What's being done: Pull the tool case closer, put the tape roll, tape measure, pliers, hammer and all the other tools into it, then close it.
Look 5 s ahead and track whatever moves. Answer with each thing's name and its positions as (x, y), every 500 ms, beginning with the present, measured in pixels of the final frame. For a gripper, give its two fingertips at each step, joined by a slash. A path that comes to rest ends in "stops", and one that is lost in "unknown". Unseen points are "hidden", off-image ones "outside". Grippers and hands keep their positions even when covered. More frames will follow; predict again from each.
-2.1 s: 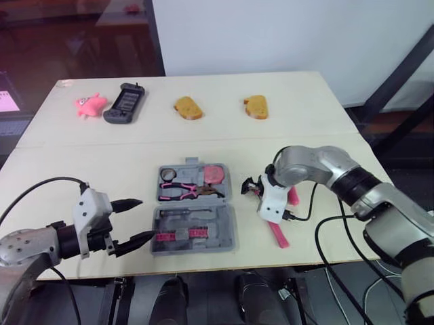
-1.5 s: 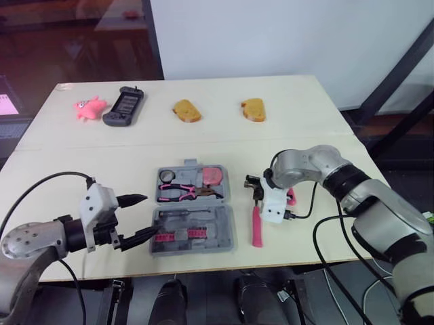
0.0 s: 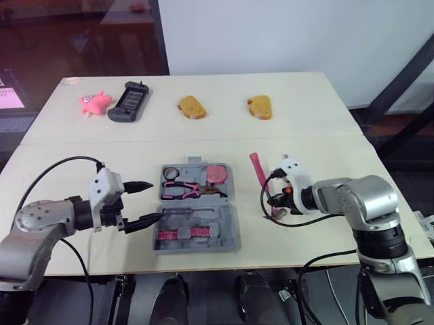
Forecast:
pink-handled hammer: (267, 188) (260, 193) (256, 195) (256, 194) (256, 193) (255, 181) (254, 167) (253, 153) (224, 185) (204, 210) (195, 218)
left gripper: (154, 185)/(165, 214) (153, 185)/(163, 215) (151, 185)/(161, 216) (149, 184)/(160, 216) (148, 184)/(158, 215) (146, 185)/(156, 216) (144, 186)/(154, 217) (143, 187)/(153, 218) (130, 198)/(140, 229) (115, 215)/(126, 247) (110, 221)/(120, 254)
right gripper: (267, 202)/(273, 198) (257, 203)/(273, 195) (250, 204)/(273, 194) (250, 206)/(272, 196) (250, 208)/(270, 198) (253, 195)/(269, 186) (256, 179)/(267, 172) (260, 164)/(266, 157) (239, 191)/(241, 184) (218, 212)/(219, 206) (207, 219)/(209, 213)

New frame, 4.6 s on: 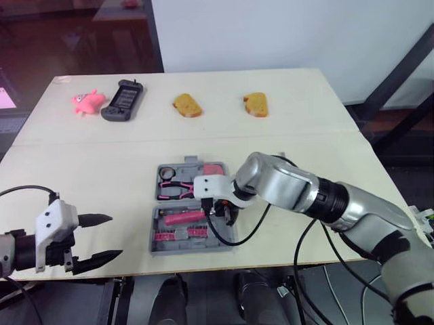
pink-handled hammer: (201, 215) (193, 219) (191, 221) (191, 222) (191, 222) (191, 222) (191, 223) stops
left gripper: (113, 219)/(123, 251) (110, 222)/(120, 254) (109, 221)/(119, 255) (109, 219)/(119, 253) (113, 215)/(122, 248) (116, 212)/(124, 245) (113, 217)/(122, 249) (112, 218)/(120, 251) (111, 215)/(120, 248) (107, 206)/(118, 234) (80, 208)/(96, 229)
right gripper: (214, 215)/(215, 209) (206, 220)/(207, 214) (202, 219)/(203, 206) (201, 213)/(201, 190) (194, 214)/(195, 202) (188, 216)/(189, 214) (185, 219)/(186, 217) (186, 222)/(186, 220) (196, 217)/(198, 211) (218, 198)/(222, 185) (269, 201)/(281, 186)

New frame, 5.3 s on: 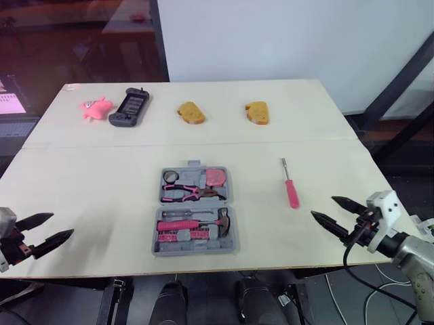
pink-handled screwdriver: (290, 183) (293, 184) (292, 183) (291, 182) (286, 185) (274, 201) (266, 208) (266, 208) (266, 207) (269, 206) (276, 204)
left gripper: (54, 214)/(75, 230) (108, 178)/(119, 202) (143, 185)/(147, 216) (150, 193)/(157, 226) (147, 195)/(158, 229) (150, 192)/(160, 225) (150, 193)/(160, 226) stops
right gripper: (311, 211)/(331, 197) (300, 180)/(325, 167) (290, 185)/(305, 175) (284, 183)/(289, 177) (280, 186)/(285, 181) (267, 202)/(272, 196) (260, 206)/(266, 201) (255, 203)/(269, 199) (250, 201)/(272, 198) (252, 199)/(275, 196) (265, 199)/(278, 196)

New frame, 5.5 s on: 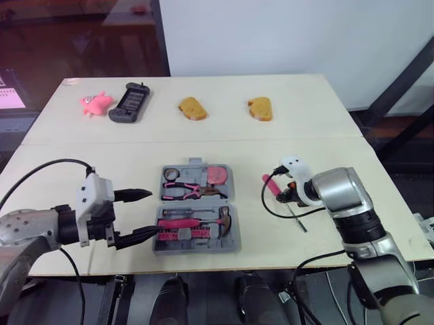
pink-handled screwdriver: (283, 202) (283, 203) (284, 204) (280, 202) (248, 201) (205, 226) (192, 240) (190, 244) stops
left gripper: (153, 194)/(163, 227) (154, 194)/(163, 227) (155, 194)/(162, 228) (150, 196)/(158, 230) (127, 209)/(136, 241) (110, 229)/(119, 263) (103, 232)/(111, 267) (102, 232)/(111, 267) (102, 232)/(111, 267) (108, 226)/(115, 261) (109, 221)/(115, 255)
right gripper: (277, 200)/(281, 195) (271, 201)/(285, 194) (268, 201)/(287, 193) (270, 199)/(275, 194) (237, 204)/(239, 197) (196, 231)/(196, 223) (183, 246)/(183, 237) (180, 252)/(181, 238) (177, 256)/(180, 237) (166, 233)/(168, 214) (173, 235)/(174, 232)

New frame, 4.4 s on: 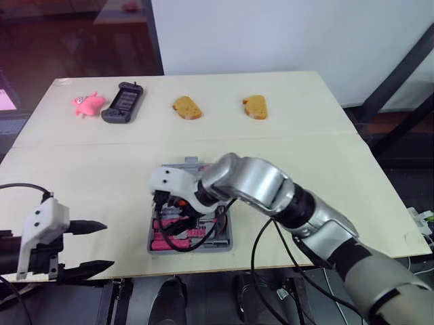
pink-handled hammer: (191, 222) (191, 222) (191, 222) (192, 221) (193, 221) (194, 221) (195, 221) (196, 221) (197, 228) (197, 234) (197, 235)
pink-handled screwdriver: (190, 244) (190, 244) (190, 243) (191, 243) (192, 243) (193, 242) (194, 242) (195, 242) (196, 251) (197, 258) (197, 259)
grey tool case: (191, 209) (191, 209) (191, 208) (192, 208) (193, 207) (195, 207) (195, 207) (196, 207) (197, 214) (197, 220) (197, 221)
left gripper: (108, 227)/(115, 262) (109, 222)/(115, 256) (110, 223)/(116, 256) (112, 217)/(117, 243) (115, 202)/(117, 211) (127, 197)/(127, 199) (145, 198)/(145, 200) (163, 200)/(163, 202) (166, 207)/(166, 209) (165, 213)/(165, 215) (157, 216)/(157, 218)
right gripper: (164, 233)/(167, 210) (171, 235)/(172, 229) (178, 238)/(179, 235) (198, 229)/(198, 226) (238, 200)/(238, 198) (248, 191)/(248, 189) (239, 196)/(239, 194) (230, 201)/(230, 199) (228, 208)/(228, 206) (229, 212)/(229, 210) (240, 212)/(241, 210)

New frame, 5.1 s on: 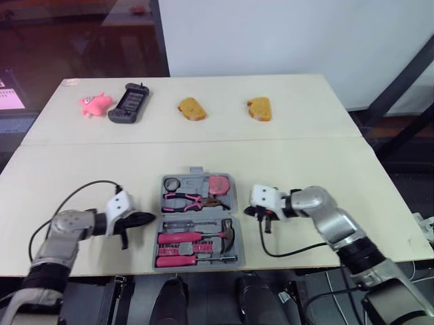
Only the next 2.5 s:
grey tool case: (197, 221) (199, 221) (198, 221) (198, 220) (196, 219) (194, 231)
left gripper: (155, 216)/(155, 218) (166, 231)/(166, 233) (191, 246)/(191, 248) (194, 246)/(194, 248) (191, 240)/(191, 242) (138, 244)/(138, 246)
right gripper: (243, 212)/(244, 210) (242, 202)/(251, 186) (223, 188)/(235, 183) (212, 183)/(219, 186) (213, 176)/(217, 177) (223, 201)/(218, 192)

